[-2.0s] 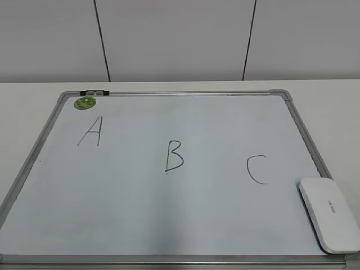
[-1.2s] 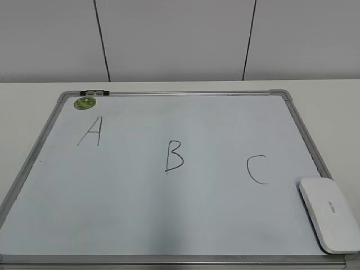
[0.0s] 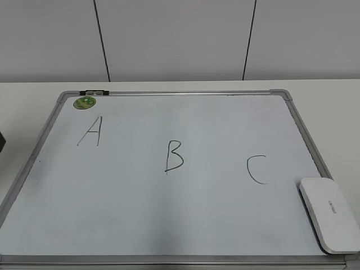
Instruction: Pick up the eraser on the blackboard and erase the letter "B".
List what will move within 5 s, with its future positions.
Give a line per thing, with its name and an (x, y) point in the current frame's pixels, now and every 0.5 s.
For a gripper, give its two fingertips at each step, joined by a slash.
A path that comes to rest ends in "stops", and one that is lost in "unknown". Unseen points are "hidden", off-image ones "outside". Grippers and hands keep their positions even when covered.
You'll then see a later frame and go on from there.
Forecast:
left gripper: (1, 151)/(0, 146) (27, 142)/(0, 138) (37, 152)/(10, 151) (34, 149)/(12, 150) (36, 147)/(20, 148) (37, 153)/(25, 153) (36, 152)/(30, 153) stops

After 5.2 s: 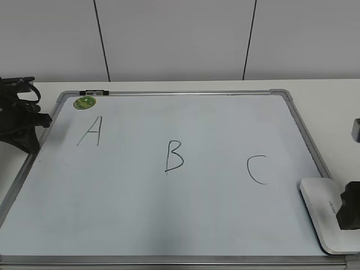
white whiteboard eraser: (330, 215) (330, 215) (330, 215) (330, 215) (330, 215) (334, 182) (261, 144) (208, 144) (200, 147) (194, 151) (176, 163)
right gripper: (342, 228)/(359, 226) (325, 211)/(359, 208) (314, 216)/(359, 214) (313, 218)/(359, 215) (312, 220)/(358, 217) (315, 189)/(359, 184) (243, 152)/(284, 140) (192, 149)/(226, 135) (185, 153)/(216, 138) (179, 157)/(209, 141) (160, 170)/(189, 150)

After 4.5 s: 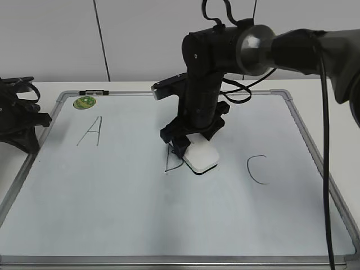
white whiteboard eraser: (194, 151) (175, 163) (172, 164) (191, 147) (210, 130) (254, 106) (298, 125) (306, 142) (301, 147) stops
left gripper: (36, 152)/(30, 153) (36, 152)/(30, 153) (36, 152)/(30, 153) (36, 152)/(30, 153) (36, 152)/(30, 153) (36, 152)/(30, 153) (36, 152)/(30, 153) (36, 152)/(30, 153) (36, 152)/(30, 153) (42, 153)/(23, 155) (35, 128)/(13, 129)
right gripper: (179, 157)/(209, 141) (159, 171)/(188, 151) (155, 172)/(184, 151) (175, 155)/(204, 135) (195, 137)/(224, 119) (238, 111)/(271, 95) (281, 128)/(318, 120) (289, 142)/(326, 139) (284, 148)/(321, 145) (288, 129)/(324, 127) (304, 100)/(337, 98)

